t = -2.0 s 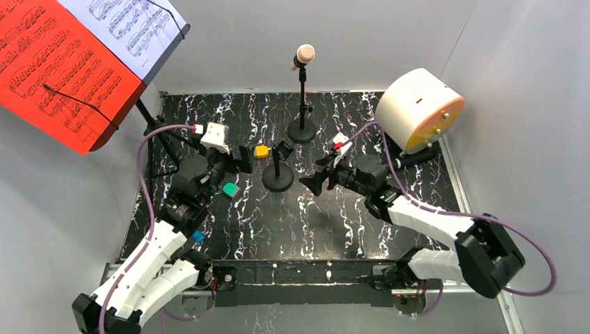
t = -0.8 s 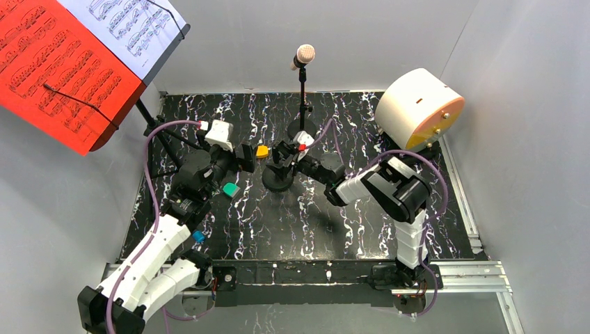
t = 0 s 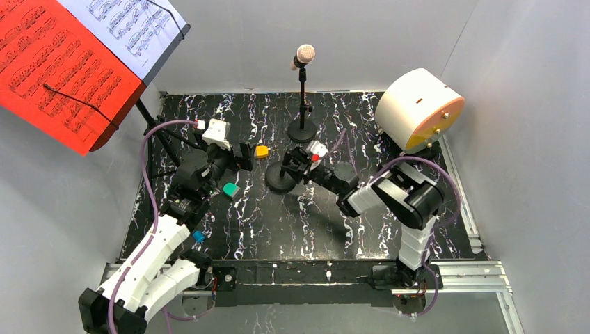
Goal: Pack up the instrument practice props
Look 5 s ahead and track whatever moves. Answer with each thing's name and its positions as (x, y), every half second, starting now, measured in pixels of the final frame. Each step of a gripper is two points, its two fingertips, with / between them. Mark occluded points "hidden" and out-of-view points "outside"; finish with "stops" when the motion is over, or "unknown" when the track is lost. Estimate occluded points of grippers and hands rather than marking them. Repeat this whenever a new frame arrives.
short black mic stand with empty clip: (284, 171) (287, 169) (290, 168) (291, 167) (291, 167) (295, 169) (318, 173) (365, 174) (411, 185) (452, 195) (451, 195)
right gripper: (281, 169)/(288, 156) (282, 166)/(289, 154) (282, 164)/(290, 152) (283, 165)/(291, 152) (285, 169)/(292, 157) (290, 169)/(296, 160) (312, 173)/(320, 166) (360, 178)/(368, 173) (405, 187)/(412, 181) (445, 195)/(452, 189) (447, 196)/(452, 189)

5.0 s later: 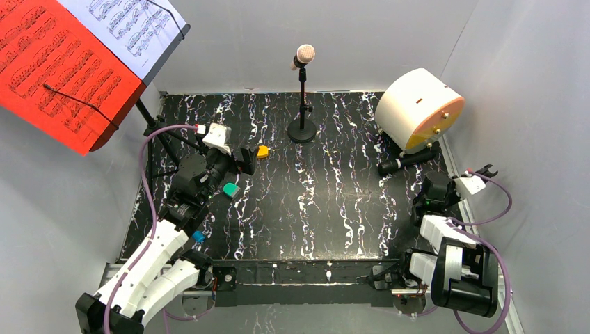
black stand with pink microphone: (302, 98) (302, 98) (302, 98) (302, 98) (302, 98) (302, 98) (302, 98) (300, 103) (295, 118) (292, 147) (297, 169)
left gripper: (254, 173)/(256, 149) (254, 174)/(256, 149) (254, 174)/(256, 149) (257, 173)/(260, 149) (274, 158)/(278, 137) (298, 129)/(302, 111) (306, 114)/(309, 102) (302, 112)/(305, 103) (296, 122)/(301, 113) (293, 150)/(300, 141) (299, 170)/(307, 163)
right gripper: (447, 197)/(452, 189) (445, 194)/(451, 187) (440, 190)/(449, 184) (432, 188)/(446, 180) (419, 193)/(432, 178) (405, 199)/(421, 182) (396, 189)/(428, 183) (392, 191)/(424, 183) (384, 193)/(415, 181) (366, 192)/(387, 175) (341, 189)/(354, 175)

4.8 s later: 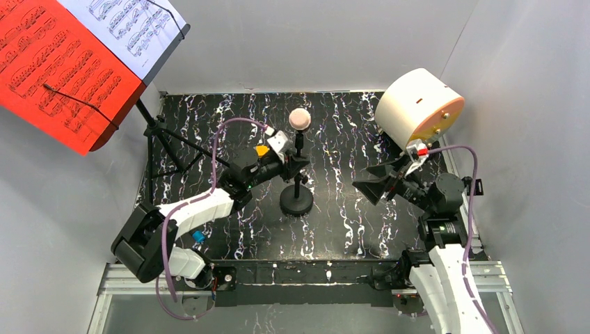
left gripper: (301, 168)/(308, 161) (297, 173)/(304, 167) (297, 169)/(287, 155) (301, 170)/(295, 159) (302, 170)/(299, 162) stops
right gripper: (353, 184)/(367, 169) (315, 200)/(327, 188) (303, 193)/(314, 186) (300, 196)/(308, 188) (299, 192)/(304, 186) (298, 191)/(302, 186) (297, 190)/(301, 184) (301, 185)/(306, 179) stops

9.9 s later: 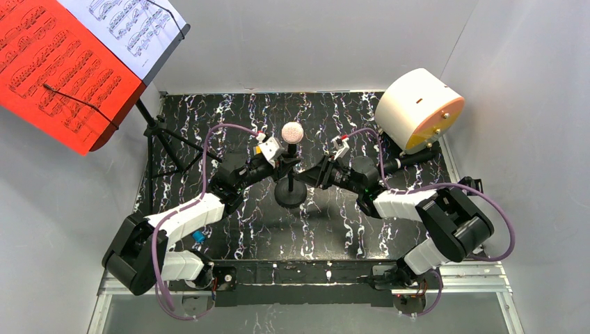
right gripper: (294, 178)/(299, 174) (292, 177)/(296, 174) (290, 179)/(295, 175) (289, 179)/(295, 175) (290, 191)/(298, 187) (298, 187)/(305, 180) (296, 179)/(303, 173) (294, 182)/(299, 177) stops

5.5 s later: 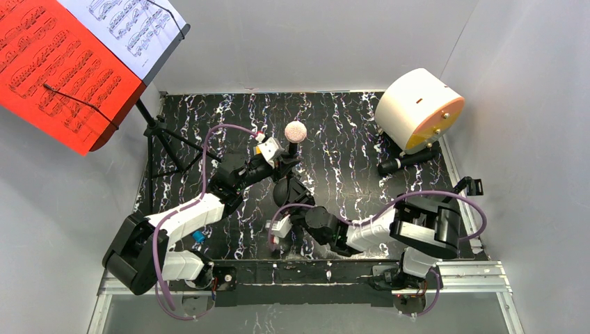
right gripper: (289, 180)/(296, 176) (291, 180)/(297, 176) (292, 179)/(297, 176) (293, 179)/(298, 175) (292, 178)/(296, 175) (290, 179)/(295, 175) (288, 180)/(294, 175) (287, 193)/(295, 190) (292, 190)/(299, 185) (293, 183)/(300, 176) (292, 178)/(298, 173)

